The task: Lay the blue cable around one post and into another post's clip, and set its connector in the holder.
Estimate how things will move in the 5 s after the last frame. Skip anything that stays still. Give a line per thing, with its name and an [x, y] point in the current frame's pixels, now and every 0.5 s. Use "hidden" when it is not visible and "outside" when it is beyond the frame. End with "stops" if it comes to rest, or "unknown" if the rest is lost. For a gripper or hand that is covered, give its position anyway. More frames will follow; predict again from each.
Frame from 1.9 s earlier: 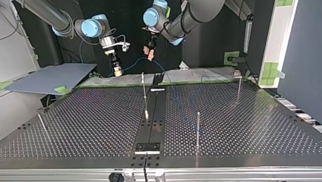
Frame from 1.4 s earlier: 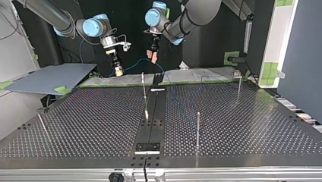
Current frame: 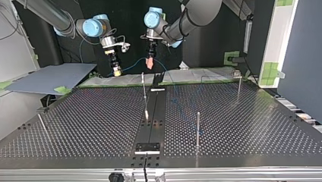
robot's left gripper: [150, 62] [150, 69] [153, 72] [155, 77] [156, 82] [156, 83] [152, 82] [154, 81] [155, 83] [155, 85] [157, 85]
robot's right gripper: [118, 73] [117, 73] [115, 74] [111, 76] [110, 76] [108, 77] [107, 77] [106, 77] [105, 79] [102, 80] [100, 81]

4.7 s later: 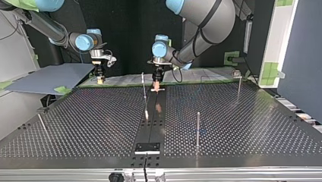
robot's left gripper: [157, 85] [157, 84] [155, 78] [153, 69] [149, 69] [148, 69] [148, 69] [148, 69] [151, 69] [161, 73] [175, 86]

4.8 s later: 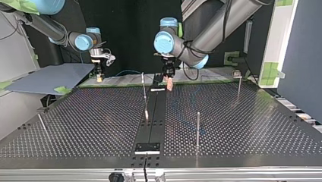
blue cable: [172, 92] [172, 92] [172, 92] [172, 92] [172, 92] [172, 92] [172, 92] [171, 92] [169, 91] [166, 91] [162, 92]
robot's left gripper: [168, 80] [184, 94] [189, 103] [199, 113] [202, 115] [205, 121] [202, 122] [202, 126] stops
robot's right gripper: [101, 78] [101, 78] [101, 78] [101, 78] [101, 77] [101, 77] [101, 77] [100, 77] [94, 78] [90, 81] [79, 96]

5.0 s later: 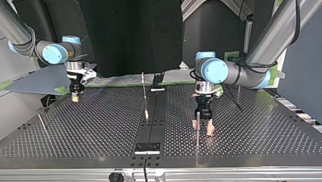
blue cable: [162, 92] [159, 92] [156, 92] stops
robot's right gripper: [79, 96] [63, 110] [48, 110] [36, 94] [31, 92] [31, 97] [36, 101] [40, 103] [40, 104] [44, 105] [38, 103]

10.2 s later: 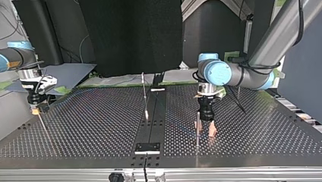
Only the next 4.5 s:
robot's left gripper: [205, 126] [204, 126] [204, 126] [204, 126] [205, 126] [207, 122] [204, 118] [210, 106] [215, 109] [207, 105]

